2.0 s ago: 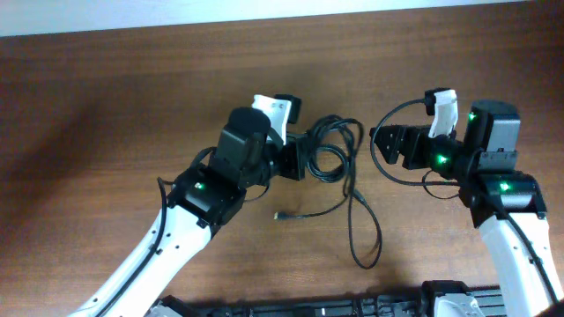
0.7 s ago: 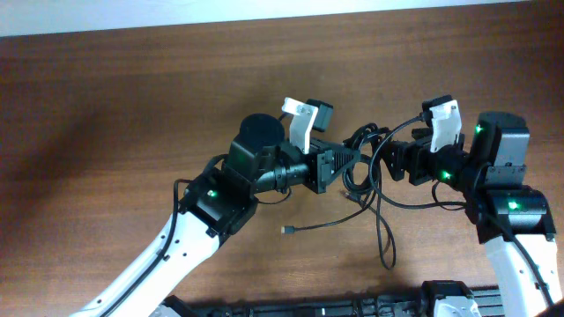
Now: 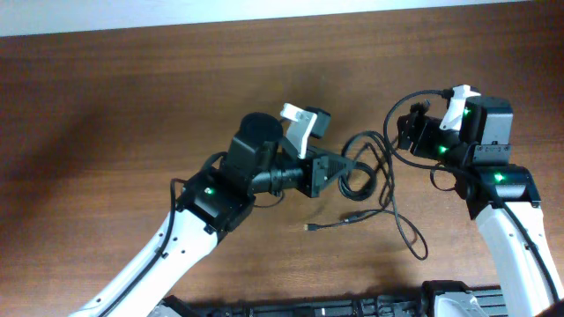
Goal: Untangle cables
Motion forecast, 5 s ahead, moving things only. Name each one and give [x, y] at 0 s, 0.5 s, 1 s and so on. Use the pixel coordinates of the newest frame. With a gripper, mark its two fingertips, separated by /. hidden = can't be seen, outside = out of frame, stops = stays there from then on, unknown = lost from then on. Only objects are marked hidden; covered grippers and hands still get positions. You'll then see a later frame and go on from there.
black cable: [368, 169] [345, 154] [340, 114] [349, 104] [360, 111] [360, 123] [362, 130] [359, 130] [354, 125] [351, 116] [343, 112]
black cable: [361, 180] [337, 160] [336, 123] [347, 111] [358, 115] [360, 127] [362, 134] [359, 134] [354, 129] [351, 120] [342, 117]
black cable: [391, 201] [377, 192] [377, 166] [381, 155] [382, 154] [383, 155] [384, 156] [382, 155] [379, 153] [376, 149] [373, 147]
robot's left gripper: [350, 164]/[351, 164] [333, 139]/[333, 140] [328, 98]/[328, 98] [324, 86]/[325, 86] [345, 100]/[345, 100] [319, 122]/[351, 109] [323, 113]/[356, 154] [357, 124]/[374, 168] [357, 124]/[369, 150] [356, 129]/[357, 131] [349, 117]/[349, 117]
robot's right gripper: [401, 121]/[435, 129] [376, 141]/[413, 126] [365, 133]/[387, 120] [373, 108]/[377, 128] [378, 116]/[378, 117] [382, 116]/[382, 116] [382, 118]/[382, 118] [376, 112]/[376, 112] [370, 113]/[370, 113] stops

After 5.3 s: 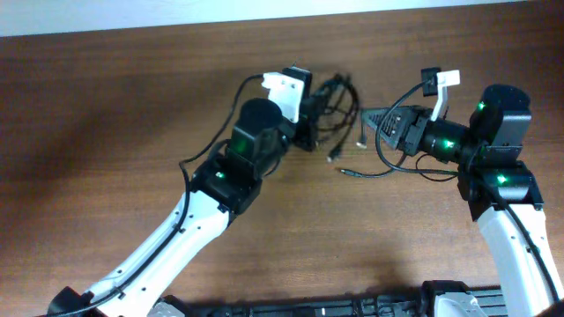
black cable: [337, 111] [344, 109] [370, 127] [375, 125] [377, 128] [335, 130] [287, 104] [348, 92] [348, 85] [382, 103] [384, 114]
black cable: [335, 116] [340, 113] [367, 132] [370, 130] [374, 132] [331, 134] [282, 109] [342, 99] [342, 92] [375, 110] [378, 120]
black cable: [372, 146] [371, 145] [375, 150] [377, 150] [377, 151] [345, 145] [284, 125] [324, 130] [326, 127] [360, 141] [363, 147]
robot's left gripper: [322, 97]/[322, 97] [335, 100]/[335, 100] [361, 116]/[361, 116] [378, 111]/[378, 111] [365, 119]/[365, 119] [288, 122]/[288, 122] [272, 107]/[272, 107] [324, 87]/[324, 87] [326, 81]/[326, 81] [365, 97]/[365, 97] [368, 106]/[368, 106]
robot's right gripper: [364, 114]/[369, 113] [360, 117]/[371, 113] [366, 113]/[369, 112] [367, 112]/[370, 111] [367, 114]/[368, 114] [363, 119]/[363, 119] [373, 116]/[384, 117] [374, 114]/[383, 120] [375, 106]/[379, 119] [375, 107]/[387, 123] [392, 113]/[401, 124]

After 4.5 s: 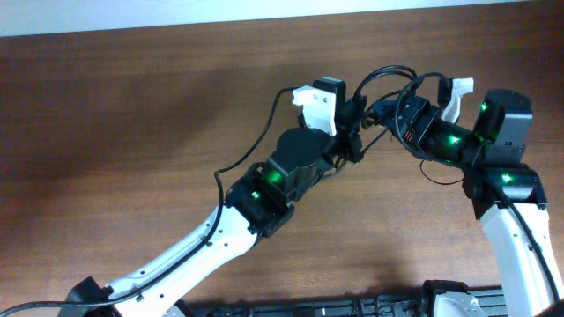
black cable: [382, 103] [384, 114] [381, 115] [380, 116] [395, 122] [369, 107] [342, 92] [325, 73] [331, 55] [350, 78] [368, 101]
black cable: [375, 110] [378, 120] [376, 121] [376, 121] [388, 129] [366, 113] [341, 97] [325, 79] [330, 60] [344, 84] [358, 107]
black cable: [360, 141] [363, 147] [361, 147] [363, 146] [379, 148] [360, 142] [340, 136] [324, 127] [319, 113] [324, 130] [329, 147]
robot's left gripper: [365, 97]/[365, 97] [368, 106]/[368, 106] [360, 106]/[360, 106] [361, 103]/[361, 103] [381, 114]/[381, 114] [360, 103]/[360, 103] [309, 87]/[309, 87] [256, 51]/[256, 51] [295, 34]/[295, 34] [292, 33]/[292, 33] [344, 82]/[344, 82]
robot's right gripper: [375, 107]/[387, 123] [392, 113]/[401, 124] [392, 113]/[402, 126] [382, 112]/[386, 122] [387, 114]/[389, 119] [383, 115]/[387, 122] [369, 111]/[381, 121] [368, 134]/[367, 122] [368, 139]/[366, 123] [349, 148]/[347, 122] [372, 113]/[396, 118]

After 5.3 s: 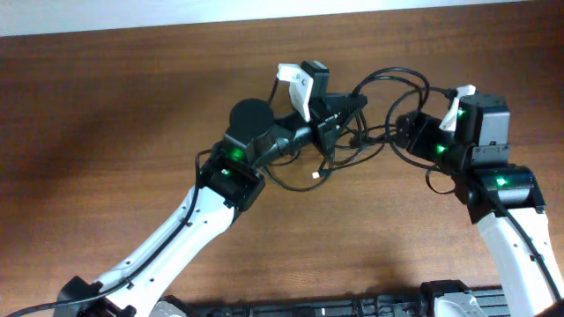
black cable: [379, 114] [337, 92] [355, 115] [361, 116] [372, 114] [352, 95] [304, 106] [309, 135] [298, 133] [289, 127] [294, 124]
black cable: [367, 122] [331, 104] [351, 126] [357, 126] [368, 122] [348, 97] [306, 108] [312, 137] [297, 136] [283, 131] [282, 132]
black cable: [331, 157] [309, 157] [316, 175] [319, 179] [359, 177] [380, 173] [372, 178] [379, 180] [373, 176] [361, 166] [346, 151]
robot's left gripper: [365, 99]/[365, 99] [301, 62]/[301, 62] [336, 92]/[336, 92] [339, 96]/[339, 96] [347, 104]/[347, 104] [282, 64]/[282, 64] [211, 51]/[211, 51] [207, 84]/[207, 84] [216, 89]/[216, 89] [171, 89]/[171, 89] [146, 87]/[146, 87]
robot's right gripper: [401, 122]/[432, 134] [401, 126]/[442, 133] [360, 130]/[392, 115] [350, 122]/[379, 103] [364, 111]/[399, 113] [437, 136]/[475, 157] [409, 137]/[444, 145] [398, 115]/[418, 132] [407, 138]/[441, 151] [398, 158]/[432, 159] [421, 156]/[461, 167]

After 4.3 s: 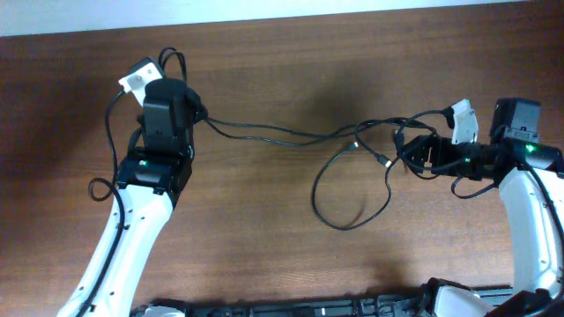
black cable: [287, 128] [292, 125] [298, 123] [300, 88] [309, 110] [319, 132] [319, 133] [318, 131] [371, 130] [462, 156] [496, 176]
black cable: [284, 130] [282, 132] [281, 133] [282, 88] [281, 117] [280, 145] stops
black cable: [367, 173] [352, 157] [337, 142] [331, 136] stops
robot's left gripper: [174, 89]/[174, 89] [175, 91]/[175, 91] [189, 91]/[189, 91] [245, 59]/[246, 59] [217, 50]/[270, 64] [146, 113]/[203, 103] stops
robot's right gripper: [400, 151]/[433, 155] [409, 156]/[447, 162] [419, 148]/[459, 160] [426, 142]/[467, 156] [424, 150]/[466, 163] [362, 136]/[402, 129] [326, 150]/[351, 148] [330, 172]/[330, 172] [381, 70]/[381, 70] outside outside

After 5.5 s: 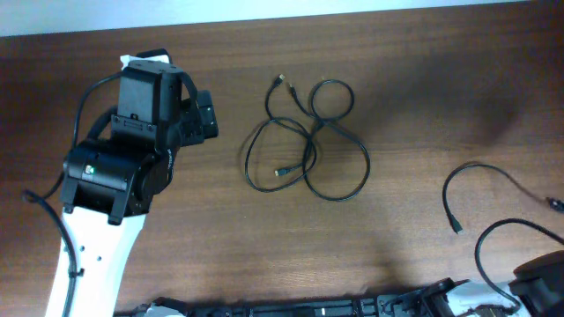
black cable: [492, 183] [498, 194] [504, 204] stops
black cable: [280, 145] [280, 145] [280, 145] [280, 145] [280, 145] [280, 145] [280, 145] [279, 145] [276, 153] [280, 153] [311, 99]
robot's right gripper: outside outside [558, 139]/outside [422, 105]/[455, 122] [338, 115]/[371, 114] [303, 130]/[330, 129] [291, 141]/[313, 141] [294, 148]/[319, 148] [295, 158]/[304, 157] [312, 163]/[313, 163] [313, 100]/[313, 100]

